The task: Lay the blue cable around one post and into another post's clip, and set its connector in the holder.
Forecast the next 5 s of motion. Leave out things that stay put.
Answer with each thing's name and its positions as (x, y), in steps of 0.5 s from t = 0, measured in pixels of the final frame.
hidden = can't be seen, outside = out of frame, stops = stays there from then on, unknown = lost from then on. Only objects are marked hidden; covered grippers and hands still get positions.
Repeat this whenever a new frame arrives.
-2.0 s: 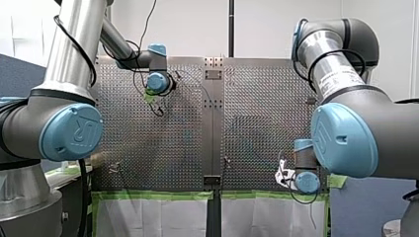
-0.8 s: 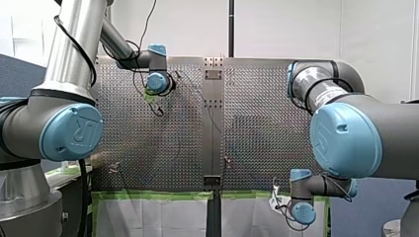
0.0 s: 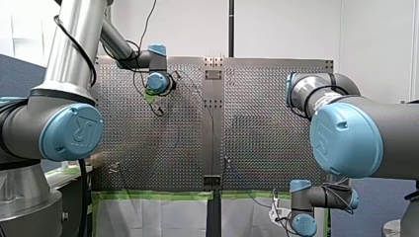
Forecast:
blue cable: (221, 151) (217, 153) (208, 154) (206, 149) (205, 149) (203, 149) stops
robot's left gripper: (172, 84) (173, 84) (173, 85) (174, 87) (173, 86) (172, 89) (170, 94) (171, 109) (167, 114) (158, 115) (149, 109)
robot's right gripper: (291, 217) (287, 212) (278, 196) (284, 182) (282, 181) (279, 180) stops

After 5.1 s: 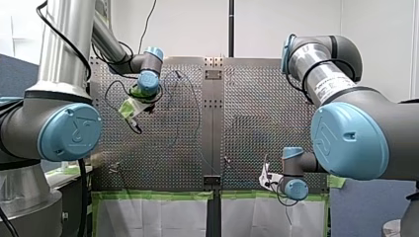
robot's left gripper: (147, 108) (138, 97) (142, 69) (148, 53) (159, 53) (167, 39) (166, 40) (164, 43) stops

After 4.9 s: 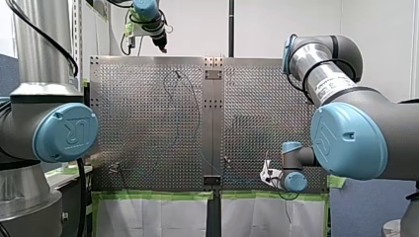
blue cable: (200, 148) (200, 148) (200, 148) (200, 148) (199, 148) (197, 147) (195, 146) (194, 145) (193, 144) (193, 141) (193, 140)
robot's left gripper: (163, 44) (165, 45) (175, 43) (185, 62) (193, 90) (197, 117) (201, 145) (184, 175) (194, 175) (205, 167) (214, 170)
robot's right gripper: (278, 180) (278, 180) (277, 180) (277, 181) (274, 181) (273, 170) (271, 168) (266, 169) (263, 164) (263, 157) (262, 153)

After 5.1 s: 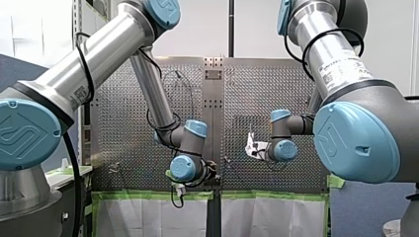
robot's left gripper: (213, 171) (219, 162) (223, 161) (225, 165) (223, 162) (223, 161) (221, 160) (222, 169) (221, 166) (217, 169) (216, 165)
robot's right gripper: (261, 153) (258, 144) (255, 144) (253, 144) (253, 145) (256, 146) (261, 146) (262, 157) (264, 160) (269, 161) (273, 161)

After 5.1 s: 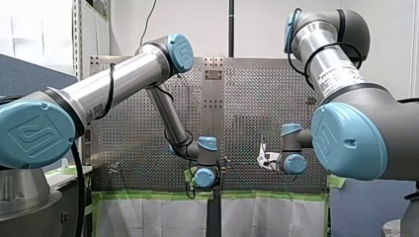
robot's left gripper: (217, 166) (217, 165) (215, 166) (213, 168) (213, 165) (213, 164) (210, 167) (212, 162) (220, 160) (221, 155) (221, 156)

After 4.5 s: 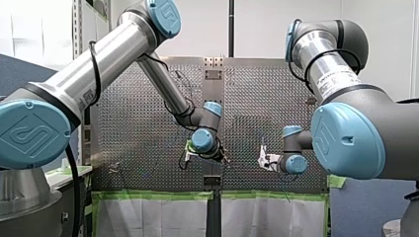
robot's left gripper: (221, 155) (221, 156) (221, 156) (223, 151) (210, 142) (195, 128) (182, 109) (166, 93) (158, 75) (166, 85) (165, 81)

